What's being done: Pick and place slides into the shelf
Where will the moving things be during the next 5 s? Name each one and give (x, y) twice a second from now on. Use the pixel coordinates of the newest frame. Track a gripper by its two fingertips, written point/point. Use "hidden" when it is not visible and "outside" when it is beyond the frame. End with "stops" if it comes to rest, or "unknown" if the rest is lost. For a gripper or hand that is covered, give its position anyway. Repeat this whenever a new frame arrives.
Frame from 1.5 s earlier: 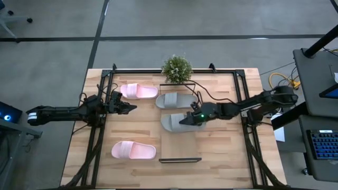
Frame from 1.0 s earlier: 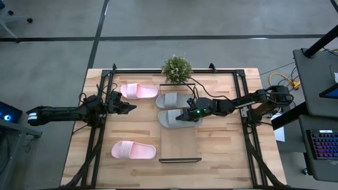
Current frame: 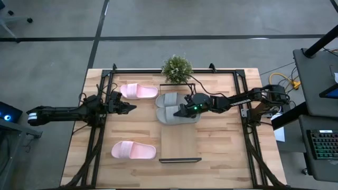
robot's left gripper: (138, 107)/(138, 107) (138, 107)/(138, 107) (138, 107)/(138, 107) (138, 107)/(138, 107) (138, 107)/(138, 107) (138, 108)/(138, 108) (138, 109)/(138, 109) (139, 110)/(139, 110) (139, 114)/(139, 114) (136, 122)/(136, 122) (134, 120)/(134, 120)
robot's right gripper: (174, 115)/(174, 115) (174, 115)/(174, 115) (175, 115)/(175, 115) (170, 116)/(170, 116) (169, 116)/(170, 116) (168, 115)/(170, 116) (168, 113)/(171, 114) (172, 112)/(175, 112) (177, 110)/(180, 110) (179, 109)/(183, 108) (181, 109)/(185, 108)

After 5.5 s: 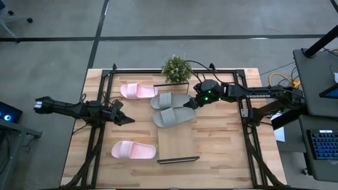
robot's left gripper: (136, 123)/(136, 123) (136, 134)/(136, 134) (133, 138)/(133, 138) (129, 143)/(129, 143) (122, 150)/(122, 150) (118, 153)/(118, 153) (117, 152)/(118, 153) (117, 151)/(119, 153) (118, 150)/(120, 152) (121, 150)/(123, 152) (124, 151)/(126, 152)

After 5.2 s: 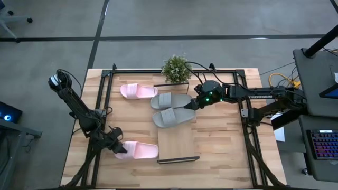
pink slide sandal: (136, 150) (137, 150) (138, 150) (138, 150) (135, 151) (135, 142) (137, 131) (138, 126) (139, 123) (142, 118) (149, 108)
robot's left gripper: (125, 151)/(127, 152) (128, 150)/(129, 151) (129, 150)/(129, 150) (129, 151)/(129, 151) (125, 150)/(125, 150) (124, 143)/(124, 143) (127, 132)/(127, 132) (125, 127)/(125, 127) (126, 127)/(126, 127) (130, 122)/(130, 122) (136, 113)/(136, 113)
robot's right gripper: (184, 108)/(187, 107) (184, 108)/(187, 107) (184, 108)/(187, 107) (184, 107)/(187, 106) (186, 106)/(189, 105) (196, 99)/(200, 98) (198, 99)/(201, 98) (194, 101)/(196, 100) (192, 105)/(193, 104) (189, 109)/(190, 108) (180, 113)/(181, 112)

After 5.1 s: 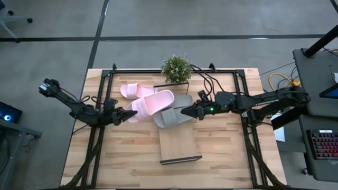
pink slide sandal: (150, 106) (157, 93) (165, 80) (170, 74) (178, 74) (183, 74) (183, 74) (183, 74) (184, 74) (187, 74) (193, 76)
robot's left gripper: (137, 111)/(137, 111) (145, 97)/(145, 97) (158, 90)/(158, 90) (162, 82)/(162, 82) (171, 83)/(171, 83) (173, 84)/(173, 84) (174, 84)/(174, 84) (174, 84)/(174, 84) (175, 85)/(175, 85) (176, 87)/(176, 87) (180, 91)/(180, 93)
robot's right gripper: (181, 112)/(181, 111) (181, 108)/(183, 106) (181, 103)/(183, 101) (182, 99)/(183, 97) (177, 100)/(178, 98) (172, 99)/(173, 96) (170, 97)/(172, 94) (171, 94)/(172, 93) (171, 94)/(171, 94) (177, 94)/(178, 93) (183, 97)/(183, 97)

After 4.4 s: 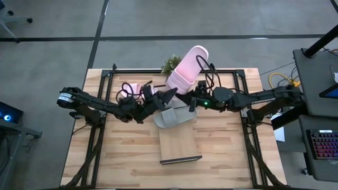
pink slide sandal: (186, 73) (192, 76) (197, 78) (199, 84) (197, 95) (197, 108) (193, 115) (189, 117) (189, 120) (190, 122) (188, 125)
robot's left gripper: (176, 87)/(176, 87) (179, 90)/(179, 91) (179, 94)/(179, 97) (172, 95)/(173, 98) (170, 92)/(171, 95) (171, 91)/(171, 95) (171, 92)/(171, 95) (174, 97)/(174, 100) (176, 99)/(175, 102) (178, 101)/(177, 104) (178, 101)/(177, 104)
robot's right gripper: (176, 94)/(176, 93) (181, 97)/(181, 96) (195, 96)/(195, 95) (198, 106)/(198, 106) (201, 118)/(201, 118) (206, 130)/(206, 129) (205, 135)/(204, 134) (200, 137)/(200, 137) (200, 139)/(200, 138) (202, 141)/(202, 140) (203, 143)/(203, 142)

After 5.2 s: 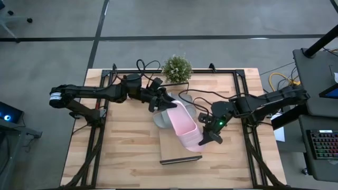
pink slide sandal: (186, 126) (184, 127) (183, 126) (184, 126) (187, 122) (190, 117) (189, 117) (186, 120) (181, 127) (176, 124) (171, 123)
robot's left gripper: (178, 102)/(177, 104) (177, 106)/(175, 109) (177, 110)/(175, 112) (178, 112)/(178, 113) (179, 111)/(178, 111) (180, 105)/(180, 106) (178, 103)/(178, 103) (177, 108)/(177, 108) (169, 117)/(170, 118) (166, 118)/(166, 119) (156, 116)/(156, 116)
robot's right gripper: (200, 144)/(200, 144) (197, 145)/(197, 144) (196, 144)/(196, 143) (196, 143)/(196, 143) (197, 143)/(196, 141) (203, 131)/(203, 128) (206, 117)/(206, 115) (203, 107)/(204, 105) (201, 101)/(203, 99) (195, 99)/(196, 98) (197, 98)/(197, 97)

